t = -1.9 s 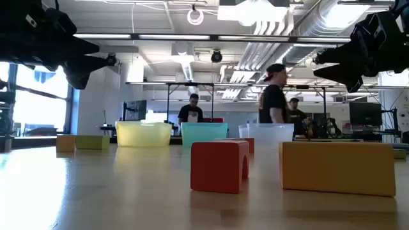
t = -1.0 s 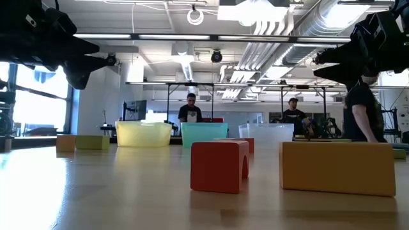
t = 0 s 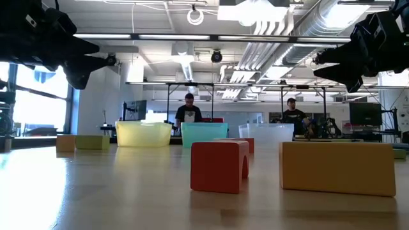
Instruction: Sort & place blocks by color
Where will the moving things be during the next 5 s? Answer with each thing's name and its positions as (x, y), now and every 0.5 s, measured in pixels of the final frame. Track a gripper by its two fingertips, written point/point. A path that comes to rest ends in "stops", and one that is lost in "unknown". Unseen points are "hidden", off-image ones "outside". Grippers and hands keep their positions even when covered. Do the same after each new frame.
robot's left gripper: (107, 61)/(100, 51) (107, 61)/(100, 51) (107, 61)/(100, 51) (107, 61)/(100, 51) (109, 61)/(102, 51) (109, 61)/(102, 51) (109, 61)/(102, 51) (111, 47)/(104, 36) (113, 51)/(108, 40) stops
robot's right gripper: (318, 61)/(314, 74) (318, 61)/(314, 74) (318, 61)/(314, 74) (318, 61)/(314, 74) (315, 54)/(313, 69) (320, 8)/(317, 27) (310, 26)/(317, 43) (303, 61)/(322, 73) (312, 106)/(337, 110) (323, 136)/(350, 136) (327, 156)/(353, 154)

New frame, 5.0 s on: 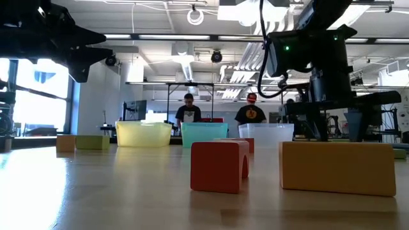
small red block: hidden hidden (309, 135) (296, 131) (283, 127) (272, 125) (270, 134) (268, 142) (267, 146) stops
robot's left gripper: (113, 51)/(107, 41) (114, 57)/(110, 45) (114, 58)/(111, 46) (115, 50)/(113, 40) (117, 60)/(117, 54) (115, 75)/(116, 72) (106, 104)/(106, 103) (106, 118)/(102, 119) (107, 123)/(102, 125) (99, 126)/(93, 127) (92, 139)/(84, 141)
robot's right gripper: (327, 156)/(353, 154) (330, 159)/(341, 158) (295, 133)/(304, 134) (252, 100)/(258, 102) (257, 106)/(263, 108) (265, 122)/(270, 124) (262, 122)/(268, 124) (260, 121)/(270, 124) (257, 120)/(267, 123) stops

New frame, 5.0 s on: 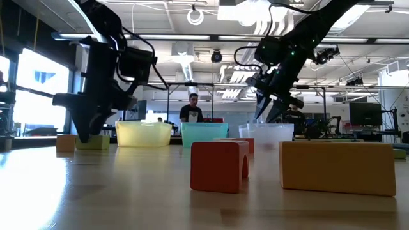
green rectangular block: (93, 142) (95, 141) (119, 125) (142, 109) (150, 118) (150, 141) stops
robot's left gripper: (92, 139)/(84, 141) (96, 143)/(92, 144) (120, 127)/(117, 128) (151, 104)/(151, 105) (149, 105)/(148, 107) (153, 103)/(153, 105) (157, 99)/(157, 101) (143, 77)/(144, 75) (139, 56)/(141, 50) stops
robot's right gripper: (256, 119)/(265, 122) (253, 117)/(262, 122) (247, 107)/(256, 114) (233, 89)/(242, 99) (229, 83)/(240, 95) (229, 78)/(242, 91) (230, 76)/(243, 89) (223, 54)/(235, 73) (225, 76)/(238, 91) (229, 123)/(245, 131) (226, 145)/(242, 149)

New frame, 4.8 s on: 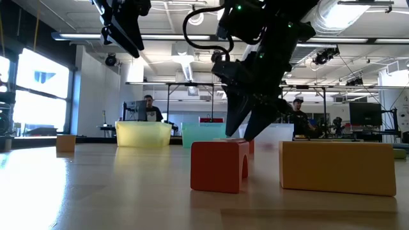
orange block: (230, 146) (234, 146) (237, 146) (226, 125) (215, 104) (207, 93) (208, 113) (211, 132) (213, 141) stops
robot's left gripper: (139, 57)/(142, 51) (138, 57)/(142, 51) (139, 56)/(141, 51) (147, 53)/(148, 51) (147, 53)/(147, 50) (147, 53)/(147, 50) (147, 53)/(147, 48) (147, 54)/(147, 50) (141, 58)/(142, 50) (123, 54)/(122, 41) (66, 63)/(53, 47)
robot's right gripper: (230, 137)/(245, 143) (231, 152)/(241, 155) (233, 149)/(243, 153) (214, 116)/(224, 121) (191, 82)/(199, 86) (203, 92)/(209, 94) (201, 120)/(207, 122) (199, 116)/(211, 121) (200, 80)/(212, 86) (204, 64)/(216, 71) (203, 60)/(214, 68)

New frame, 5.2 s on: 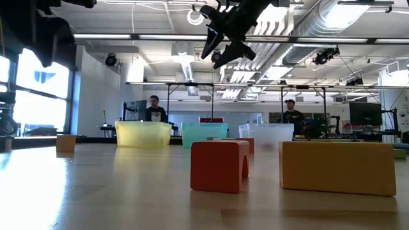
green rectangular block: hidden hidden hidden (1, 137) (61, 105) (131, 91) (149, 96) (149, 103) (148, 103) (147, 116) (146, 129)
robot's left gripper: (46, 64)/(28, 46) outside outside outside (71, 112)/(71, 112) (142, 94)/(142, 94) (152, 98)/(152, 99) (151, 105)/(152, 105) (150, 106)/(151, 106) (150, 106)/(153, 106) (158, 101)/(162, 100)
robot's right gripper: (203, 59)/(213, 68) (204, 60)/(214, 68) (205, 61)/(215, 69) (205, 61)/(215, 69) (207, 61)/(217, 70) (217, 44)/(226, 54) (233, 39)/(243, 49) (245, 38)/(258, 47) (278, 30)/(293, 39) (324, 25)/(340, 32) outside

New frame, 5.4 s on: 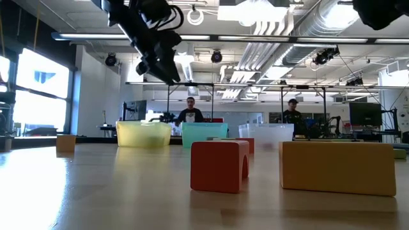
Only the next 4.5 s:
orange block: hidden hidden hidden hidden (388, 129) (308, 108) (238, 86) (221, 71) (214, 81) (213, 105)
robot's right gripper: outside outside outside outside outside (273, 103)/(284, 111) (225, 85)/(232, 91) (216, 68)/(220, 72) (205, 80)/(209, 84) (205, 109)/(210, 112)

